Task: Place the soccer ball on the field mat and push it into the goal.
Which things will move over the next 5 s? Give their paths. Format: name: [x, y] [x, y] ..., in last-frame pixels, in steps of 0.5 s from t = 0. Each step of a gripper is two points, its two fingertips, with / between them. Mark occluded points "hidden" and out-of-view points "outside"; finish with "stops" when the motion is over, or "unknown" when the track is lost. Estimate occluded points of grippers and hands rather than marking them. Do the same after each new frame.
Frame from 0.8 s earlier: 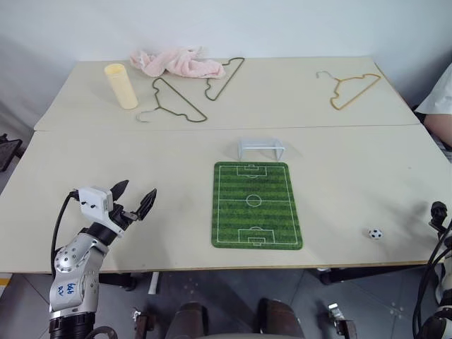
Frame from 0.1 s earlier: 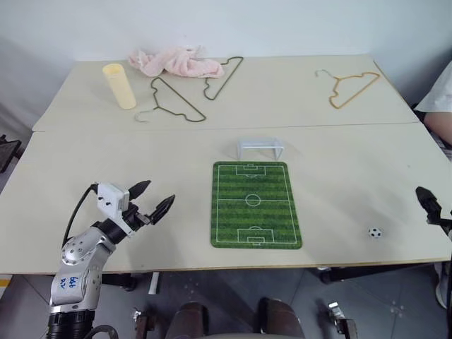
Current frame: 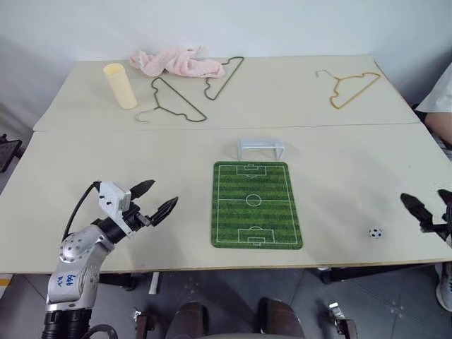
small black and white soccer ball: [376, 234] [376, 234] [376, 234] [377, 229] [310, 207] [268, 223] [249, 235] [256, 232] [261, 237] stops
left gripper: [155, 180]/[178, 196] [162, 186]/[181, 207] [168, 193]/[184, 217] [168, 189]/[184, 213] [176, 191]/[189, 220] [174, 207]/[186, 239] [171, 212]/[184, 245] [171, 207]/[185, 239] [172, 203]/[186, 236] [172, 200]/[185, 232] [172, 198]/[185, 230]
right gripper: [401, 194]/[438, 190] [380, 218]/[405, 204] [358, 241]/[373, 219] [365, 231]/[371, 222] [300, 211]/[302, 200] [261, 230]/[260, 218] [244, 243]/[241, 231] [250, 239]/[247, 228] [253, 251]/[247, 227] [256, 243]/[250, 219] [257, 247]/[255, 236]

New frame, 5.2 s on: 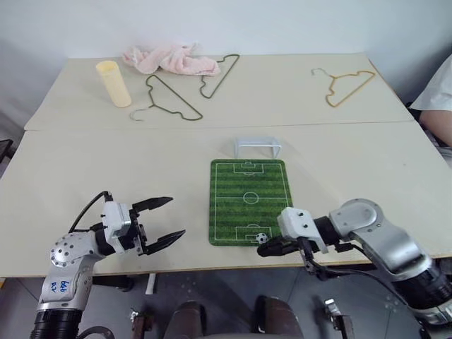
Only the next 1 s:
small black and white soccer ball: [261, 238] [250, 185] hidden
left gripper: [173, 198]/[186, 230] [172, 195]/[185, 227] [171, 190]/[184, 221]
right gripper: [257, 252]/[258, 249] [253, 177]/[253, 174] [282, 169]/[283, 166]

